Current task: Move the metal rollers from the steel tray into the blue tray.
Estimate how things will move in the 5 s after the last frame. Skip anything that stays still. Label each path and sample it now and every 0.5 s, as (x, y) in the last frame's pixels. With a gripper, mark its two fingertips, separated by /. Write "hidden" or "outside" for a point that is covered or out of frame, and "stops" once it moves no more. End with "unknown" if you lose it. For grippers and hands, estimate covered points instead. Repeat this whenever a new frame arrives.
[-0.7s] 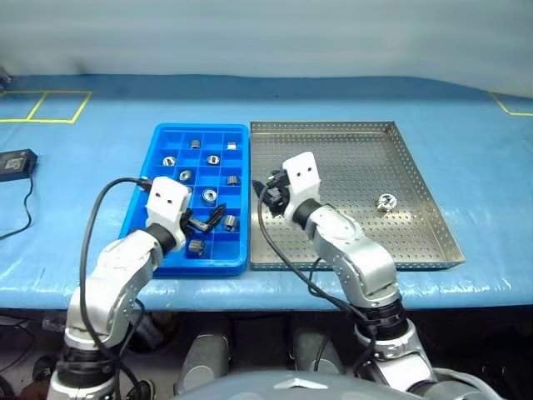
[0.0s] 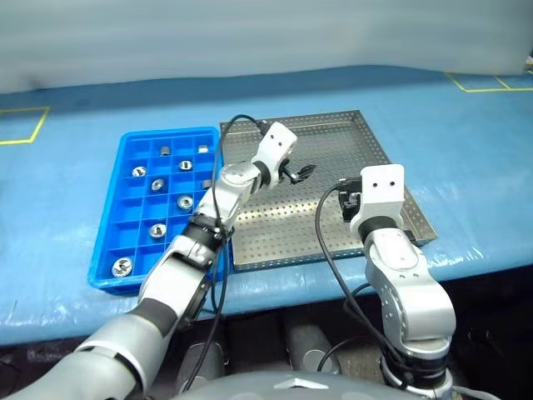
shiny metal roller: hidden hidden hidden hidden hidden hidden hidden (187, 152) (169, 163) (157, 180) hidden
left gripper: (283, 152)/(316, 166) (281, 154)/(314, 174) (259, 152)/(291, 175) (247, 148)/(280, 163) (245, 158)/(272, 173) (252, 164)/(267, 173) (248, 164)/(265, 170) (199, 152)/(219, 157) (162, 159)/(184, 162) (150, 175)/(170, 177) (145, 171)/(188, 169)
right gripper: (341, 182)/(366, 177) (354, 180)/(386, 179) (357, 182)/(389, 182) (353, 184)/(386, 183) (353, 180)/(385, 179) (354, 178)/(386, 177) (333, 181)/(364, 177) (272, 200)/(294, 190) (243, 208)/(260, 194) (239, 208)/(255, 192) (256, 198)/(273, 184)

